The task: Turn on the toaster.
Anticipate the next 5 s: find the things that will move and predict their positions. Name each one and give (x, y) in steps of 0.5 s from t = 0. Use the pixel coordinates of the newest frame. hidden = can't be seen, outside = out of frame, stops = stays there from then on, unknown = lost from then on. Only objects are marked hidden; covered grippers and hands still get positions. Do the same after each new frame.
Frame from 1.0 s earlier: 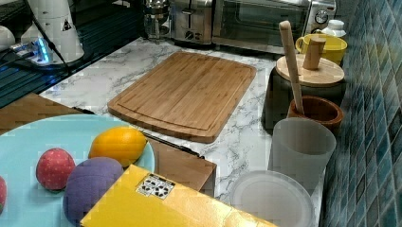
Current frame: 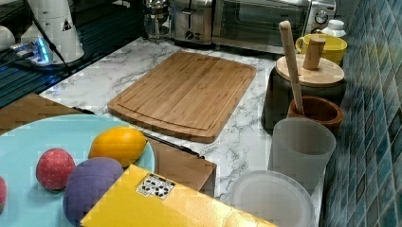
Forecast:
black toaster lever: (188, 11) (188, 11) (188, 11) (188, 11) (188, 11) (188, 11) (188, 11) (188, 11) (188, 11) (188, 16) (188, 22)

